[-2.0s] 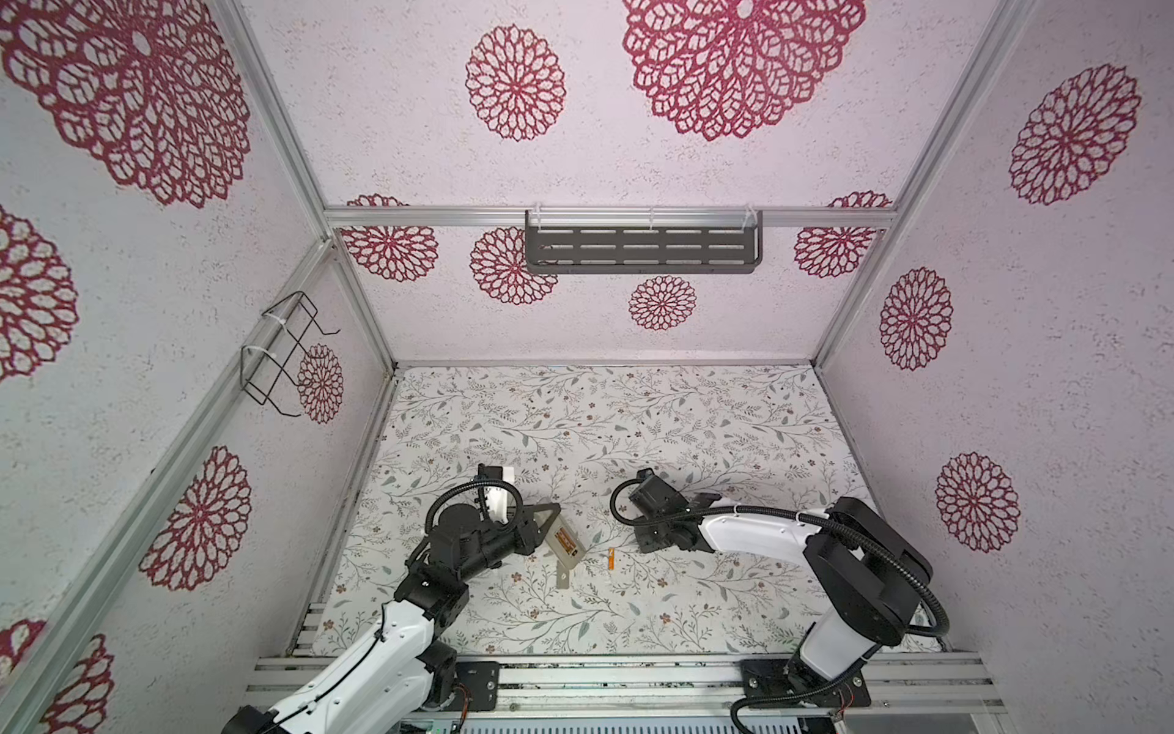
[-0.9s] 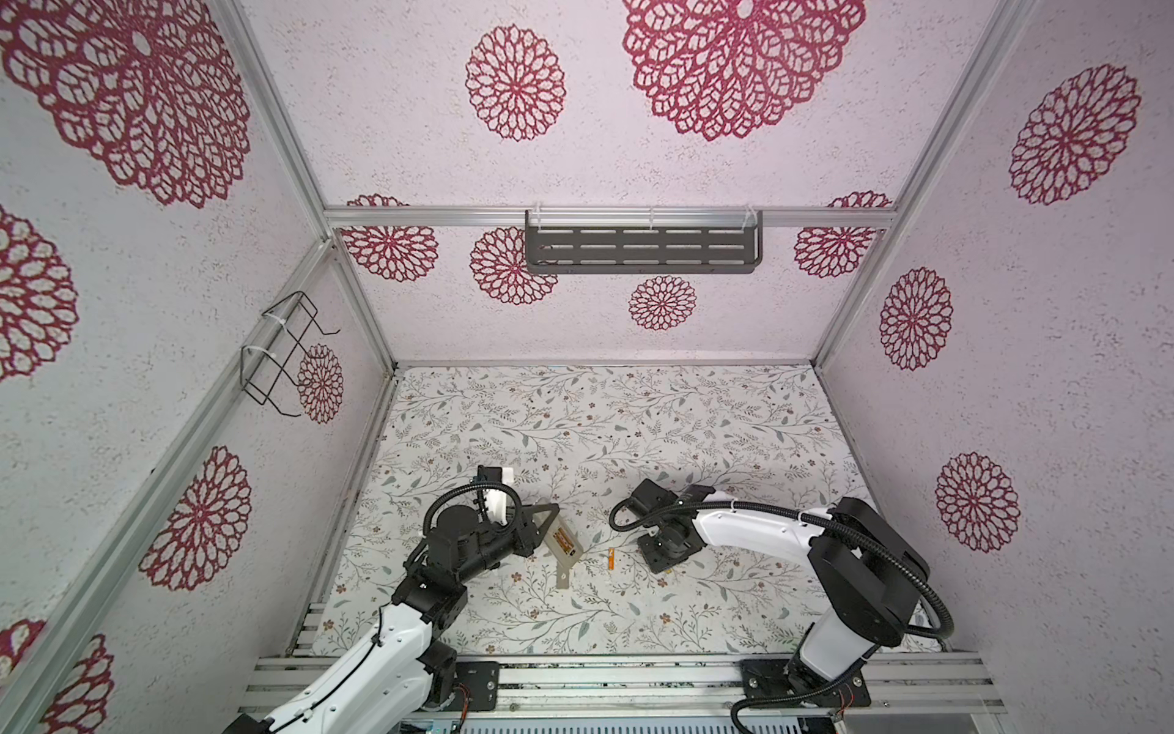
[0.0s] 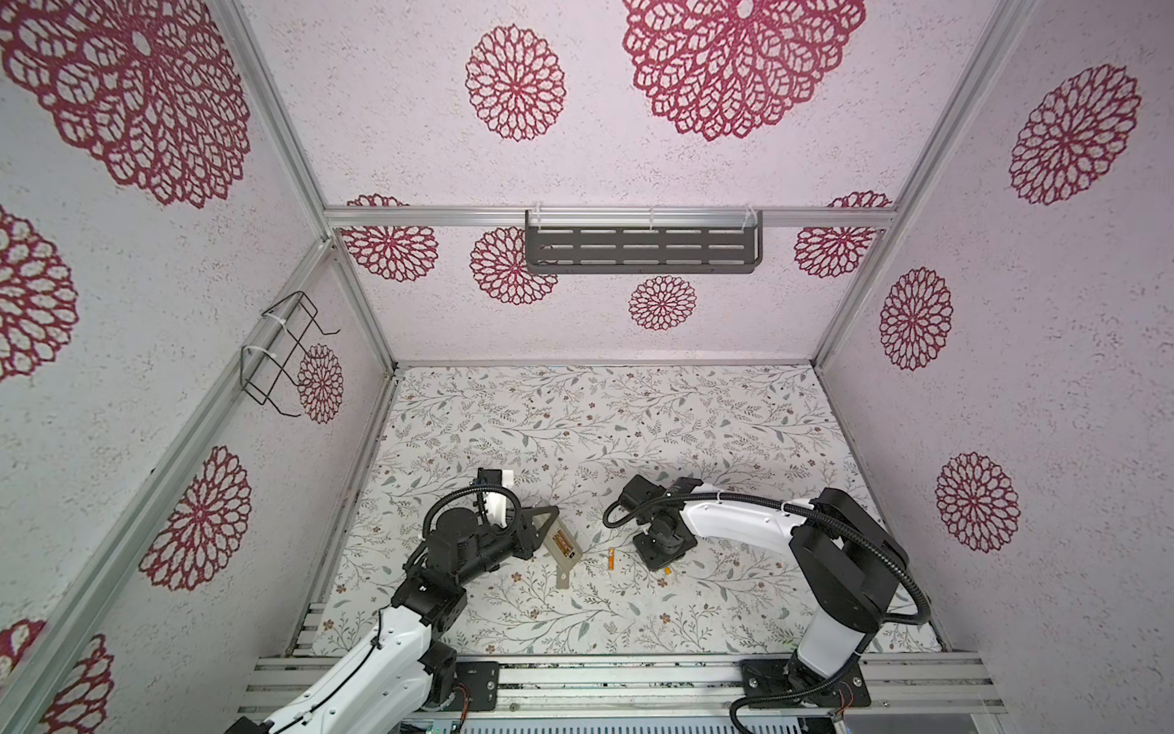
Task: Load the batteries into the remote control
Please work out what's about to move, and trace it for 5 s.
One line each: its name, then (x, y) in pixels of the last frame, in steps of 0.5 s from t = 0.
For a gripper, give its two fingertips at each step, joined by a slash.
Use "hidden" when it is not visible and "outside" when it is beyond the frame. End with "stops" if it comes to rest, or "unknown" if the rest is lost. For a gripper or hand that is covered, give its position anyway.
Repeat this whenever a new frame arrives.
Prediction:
orange battery: (666, 571) (662, 563) hidden hidden (580, 534) stops
robot's right gripper: (658, 559)/(662, 556) (653, 552)/(657, 550) (605, 536)/(609, 533) (578, 526)/(582, 523) (566, 519)/(569, 515) (568, 521)/(570, 517) (569, 525)/(571, 521) (568, 530)/(571, 526) (568, 532)/(575, 522) (568, 534)/(579, 518) (571, 539)/(589, 513)

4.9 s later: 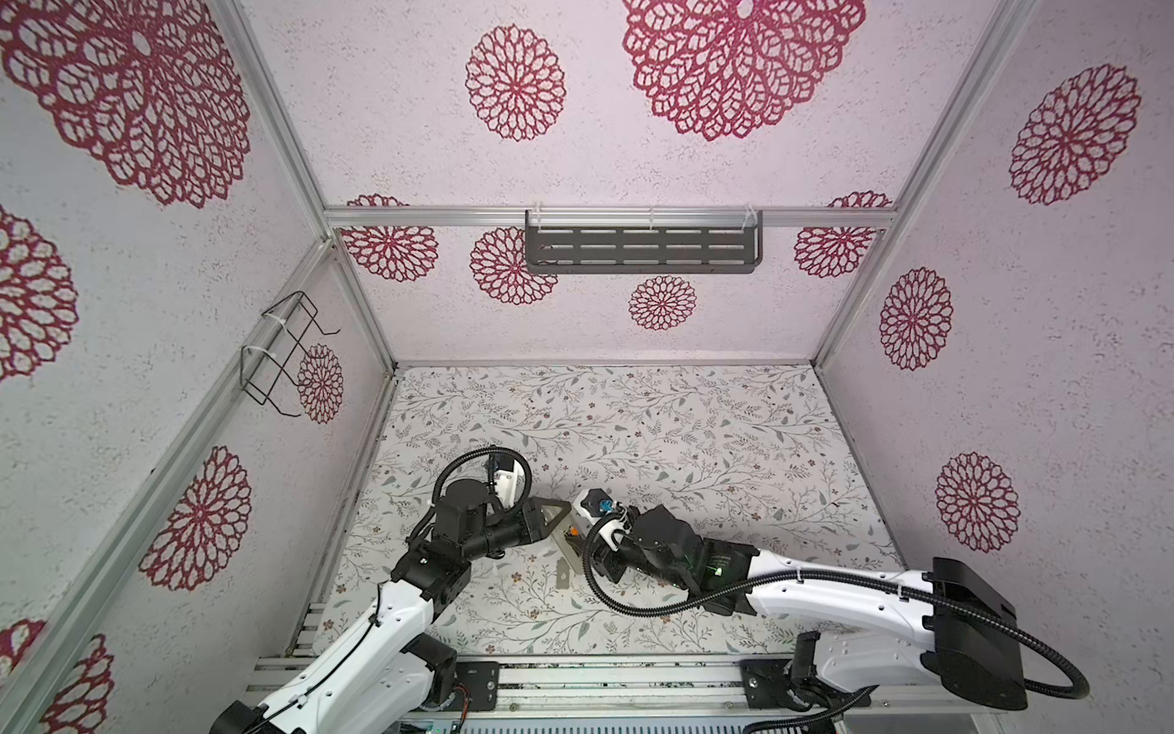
beige remote control: (572, 536) (583, 549) (584, 573) (585, 591) stops
orange battery: (576, 538) (589, 550) (589, 577) (589, 596) hidden hidden hidden hidden hidden hidden hidden
robot's left gripper: (564, 509)/(570, 507) (582, 517)/(588, 517) (590, 542)/(596, 542) (590, 551)/(597, 551) stops
robot's right gripper: (568, 539)/(586, 513) (586, 528)/(602, 498) (604, 581)/(607, 550) (603, 592)/(601, 571) (598, 590)/(597, 574) (593, 589)/(592, 575) (590, 589)/(589, 578) (586, 589)/(586, 579) (587, 592)/(586, 577) (585, 595)/(582, 570) (588, 585)/(587, 567)

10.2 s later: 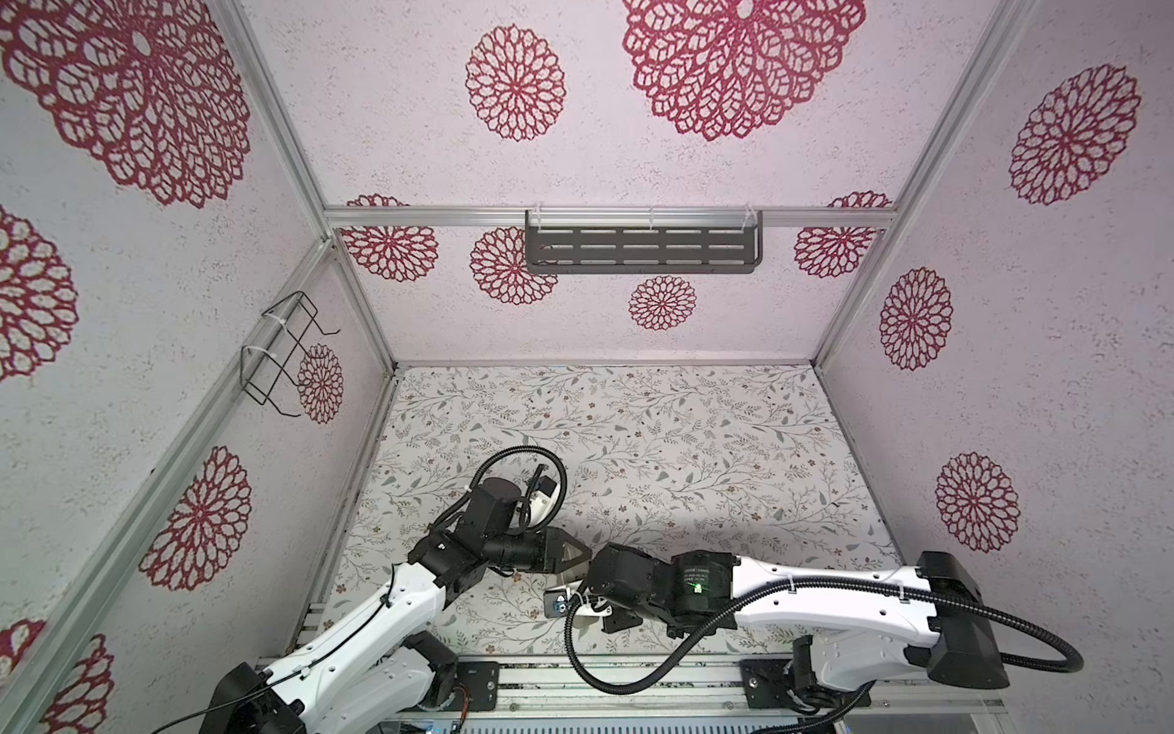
beige remote control: (580, 593) (575, 574) (561, 561) (555, 556) (552, 554) (552, 554) (552, 554) (552, 554) (552, 554) (553, 553) (559, 546)
orange battery: hidden (580, 576) (566, 565) (559, 558) (556, 556) (556, 556) (556, 556) (556, 556) (556, 556) (557, 555) (563, 548)
orange battery: hidden hidden (611, 558) hidden hidden hidden hidden hidden hidden hidden (591, 538)
robot's left gripper: (584, 556)/(591, 555) (577, 541)/(584, 540) (553, 525)/(560, 523) stops
robot's right gripper: (585, 588)/(585, 583) (603, 577)/(612, 539) (624, 552)/(646, 522) (611, 551)/(634, 533) (604, 560)/(627, 544) (603, 564)/(625, 548) (604, 564)/(620, 553) (610, 565)/(621, 558) (617, 561)/(625, 557) (624, 561)/(627, 559) (613, 547)/(616, 544)

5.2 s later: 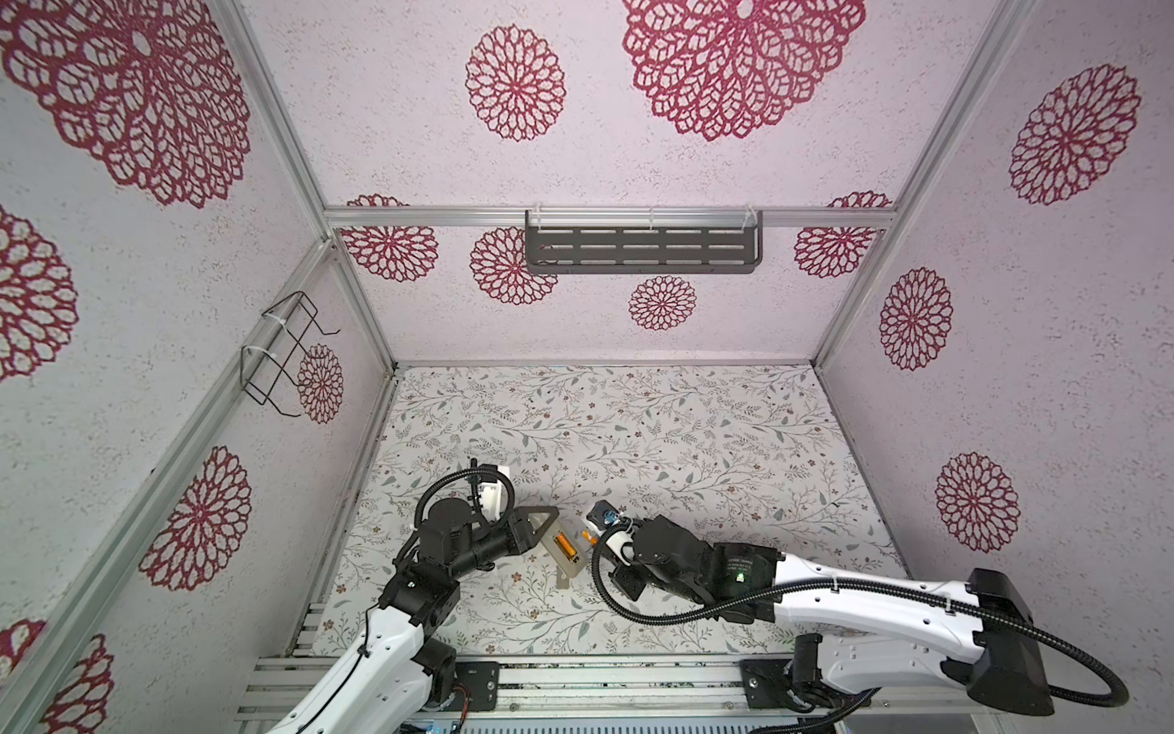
beige remote control: (561, 543) (562, 539) (564, 539) (565, 538) (565, 537) (565, 536) (565, 536) (565, 536) (568, 543) (573, 554) (578, 564)
orange battery: (565, 545) (567, 543) (569, 545) (569, 545) hidden hidden hidden hidden hidden hidden (585, 569)
orange battery: (591, 538) hidden hidden hidden hidden hidden hidden hidden hidden hidden (580, 571)
robot's left gripper: (551, 513)/(557, 512) (554, 512)/(559, 511) (555, 508)/(559, 506) (554, 509)/(558, 507) (552, 512)/(556, 509) (551, 508)/(554, 505) (550, 510)/(554, 506) (552, 510)/(555, 507) (557, 514)/(560, 511) (569, 523)/(572, 521) (578, 537)/(580, 535)
robot's right gripper: (596, 547)/(599, 542) (575, 550)/(578, 545) (575, 549)/(578, 545) (575, 547)/(577, 543) (573, 547)/(576, 543) (577, 549)/(580, 545) (575, 551)/(579, 543) (571, 555)/(582, 536) (575, 563)/(588, 535) (611, 604)/(611, 575) (594, 599)/(592, 582)

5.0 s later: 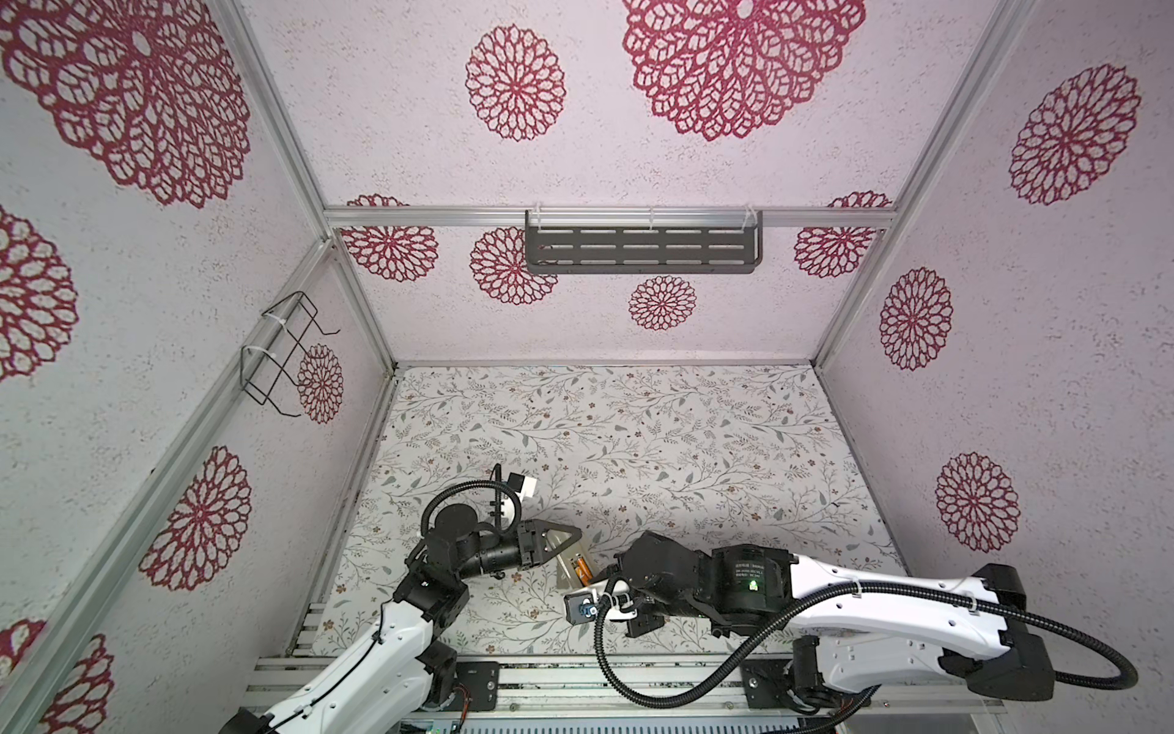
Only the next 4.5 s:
beige remote control: (578, 565) (578, 566) (578, 567) (578, 567) (577, 567) (576, 568) (574, 568) (561, 558) (537, 539) (506, 530)
orange battery: (585, 569) (585, 569) (585, 569) (584, 569) (582, 568) (581, 567) hidden hidden (544, 540) (512, 528)
orange battery: (580, 571) (580, 571) (580, 571) (579, 571) (577, 570) (576, 569) hidden hidden (541, 544) (510, 532)
robot's left gripper: (578, 537)/(580, 535) (578, 539)/(581, 537) (578, 539)/(581, 537) (578, 540)/(581, 538) (577, 539)/(580, 537) (577, 537)/(580, 535) (576, 538)/(579, 536) (566, 532)/(570, 529) (523, 515)/(528, 510) (481, 509)/(488, 502)
robot's right gripper: (594, 598)/(592, 581) (596, 594)/(594, 580) (596, 594)/(594, 581) (593, 593)/(592, 583) (591, 589)/(590, 584) (586, 584)/(585, 581) (579, 570)/(579, 569) (580, 561)/(584, 526) (586, 542)/(605, 508) (559, 558)/(583, 534)

